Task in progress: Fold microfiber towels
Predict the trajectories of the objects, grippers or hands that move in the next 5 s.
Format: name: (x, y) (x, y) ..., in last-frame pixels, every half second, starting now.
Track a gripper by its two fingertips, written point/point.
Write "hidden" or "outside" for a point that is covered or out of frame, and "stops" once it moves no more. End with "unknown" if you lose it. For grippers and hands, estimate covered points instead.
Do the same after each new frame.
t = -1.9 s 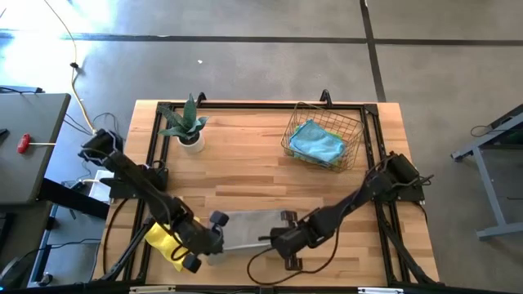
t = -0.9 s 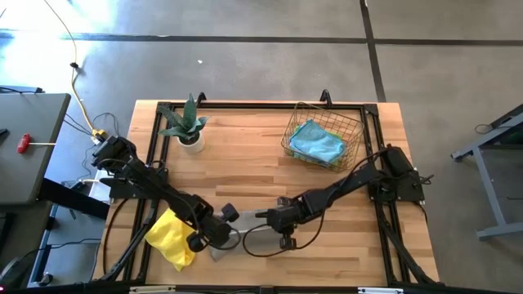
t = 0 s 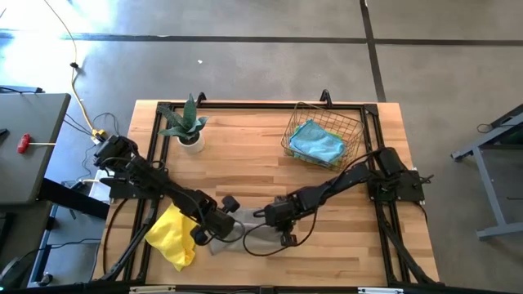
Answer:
gray microfiber towel: (249, 229) (251, 221) (252, 215) (253, 213) (254, 210) (255, 209) (255, 209) (255, 209) (255, 209) (255, 208) (257, 205)
robot's left gripper: (223, 225)/(223, 225) (223, 213)/(223, 213) (226, 204)/(226, 204) (228, 195)/(228, 196) (235, 187)/(230, 192) (230, 198)/(226, 204) (224, 202)/(221, 208) (222, 200)/(219, 206) (223, 193)/(220, 199) (221, 197)/(218, 203) (216, 174)/(213, 180)
robot's right gripper: (277, 230)/(277, 230) (279, 217)/(279, 217) (281, 209)/(281, 209) (284, 206)/(284, 202) (286, 200)/(287, 193) (279, 208)/(281, 200) (276, 216)/(278, 209) (276, 225)/(278, 218) (282, 221)/(284, 214) stops

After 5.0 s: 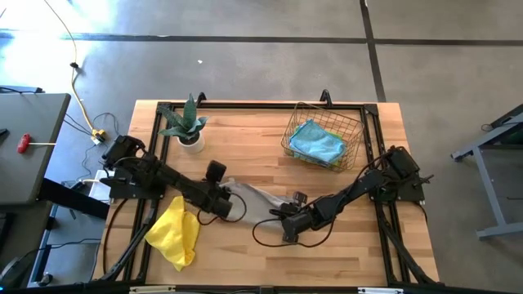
gray microfiber towel: (257, 205) (257, 204) (258, 203) (258, 203) (258, 203) (257, 205) (256, 207) (245, 209) (235, 208) (231, 207) (231, 203)
robot's left gripper: (216, 174)/(213, 180) (230, 208)/(227, 214) (232, 202)/(229, 208) (227, 207)/(224, 213) (227, 208)/(224, 214) (232, 211)/(228, 217) (231, 214)/(227, 221) (217, 222)/(214, 230) (214, 216)/(211, 223) (223, 210)/(222, 218) (230, 213)/(229, 220)
robot's right gripper: (282, 221)/(284, 214) (295, 190)/(298, 184) (294, 219)/(297, 213) (292, 225)/(293, 218) (294, 219)/(294, 212) (299, 211)/(299, 211) (302, 209)/(302, 209) (260, 207)/(260, 207) (247, 205)/(247, 205) (238, 201)/(238, 201) (232, 196)/(232, 196)

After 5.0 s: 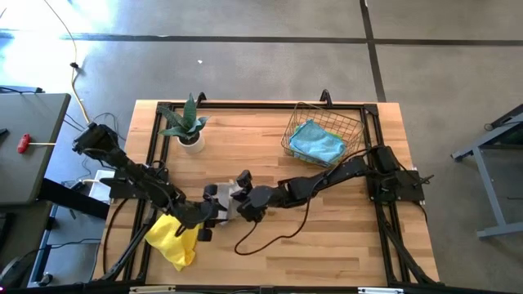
gray microfiber towel: (231, 203) (235, 207) (235, 216) (227, 220) (223, 214) (226, 217) (221, 217) (221, 217) (221, 216) (221, 216) (227, 216)
robot's left gripper: (230, 213)/(229, 220) (242, 224)/(240, 231) (240, 230)/(237, 238) (212, 214)/(211, 221) (209, 212)/(208, 220) (211, 213)/(209, 221) (214, 219)/(212, 227) (216, 200)/(216, 207) (214, 193)/(214, 200) (212, 194)/(212, 201) (210, 198)/(210, 205)
robot's right gripper: (232, 196)/(232, 196) (237, 188)/(237, 188) (246, 199)/(246, 199) (223, 217)/(223, 217) (217, 200)/(217, 200) (219, 221)/(219, 221) (214, 206)/(214, 206) (217, 212)/(217, 212) (219, 216)/(219, 216) (218, 221)/(218, 220) (218, 221)/(217, 211)

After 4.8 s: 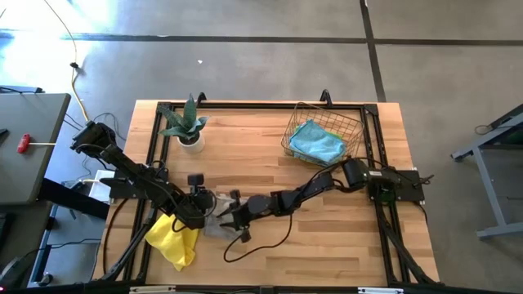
gray microfiber towel: (221, 216) (236, 215) (251, 214) (266, 212) (278, 212) (278, 212) (278, 211) (278, 210) (284, 199) (301, 171) (308, 154)
robot's left gripper: (211, 196)/(211, 203) (206, 198)/(206, 205) (214, 206)/(213, 213) (215, 207)/(215, 215) (230, 204)/(229, 212) (229, 208)/(228, 216) (229, 209)/(228, 217) (229, 209)/(228, 217) (227, 212)/(226, 220) (229, 205)/(229, 213) (233, 193)/(233, 201)
robot's right gripper: (219, 226)/(218, 219) (229, 217)/(229, 207) (239, 225)/(240, 216) (277, 220)/(278, 210) (282, 225)/(283, 215) (262, 233)/(263, 223) (262, 233)/(263, 223) (263, 223)/(264, 219) (265, 210)/(265, 210) (293, 165)/(293, 165) (309, 131)/(309, 131)

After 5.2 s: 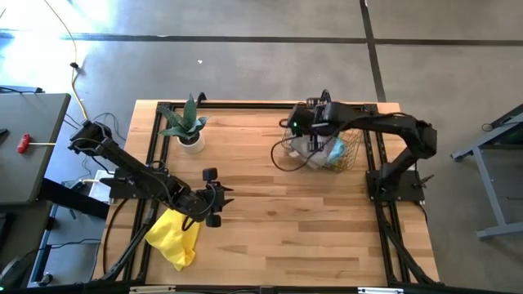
gray microfiber towel: (311, 147) (314, 140) (315, 138) stops
yellow microfiber towel: (174, 234) (174, 234) (174, 234) (174, 234) (174, 233) (186, 232) (217, 231) (218, 230) (231, 226) (253, 215) (263, 199)
robot's left gripper: (233, 191)/(234, 199) (233, 191)/(233, 199) (233, 191)/(233, 199) (233, 188)/(234, 196) (180, 222)/(181, 229) (179, 223)/(181, 230) (244, 211)/(244, 217) (220, 218)/(219, 225) (209, 223)/(209, 230) (252, 199)/(252, 206) (244, 201)/(243, 208)
robot's right gripper: (310, 124)/(310, 124) (307, 121)/(307, 121) (307, 123)/(307, 119) (314, 127)/(316, 121) (300, 164)/(302, 157) (301, 191)/(304, 183) (304, 203)/(307, 195) (293, 200)/(298, 193) (288, 199)/(291, 192) (297, 218)/(298, 210) (286, 202)/(288, 194)

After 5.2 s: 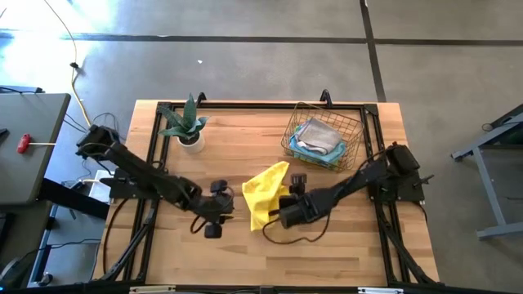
yellow microfiber towel: (266, 193) (266, 189) (266, 188) (266, 188) (266, 188) (266, 188) (266, 189) (268, 186) (271, 175) (274, 165) (275, 164)
robot's left gripper: (235, 209)/(234, 216) (235, 205)/(235, 212) (237, 199)/(238, 206) (237, 197)/(238, 205) (237, 197)/(238, 205) (237, 197)/(238, 205) (237, 196)/(238, 203) (242, 174)/(246, 181) (260, 165)/(265, 172) (264, 150)/(268, 157) (267, 155)/(272, 162)
robot's right gripper: (290, 197)/(290, 190) (284, 179)/(283, 173) (280, 175)/(279, 169) (273, 171)/(272, 166) (276, 164)/(274, 159) (274, 163)/(273, 158) (274, 160)/(274, 160) (273, 154)/(273, 154) (273, 141)/(273, 141) (271, 139)/(271, 139) (272, 130)/(272, 130)

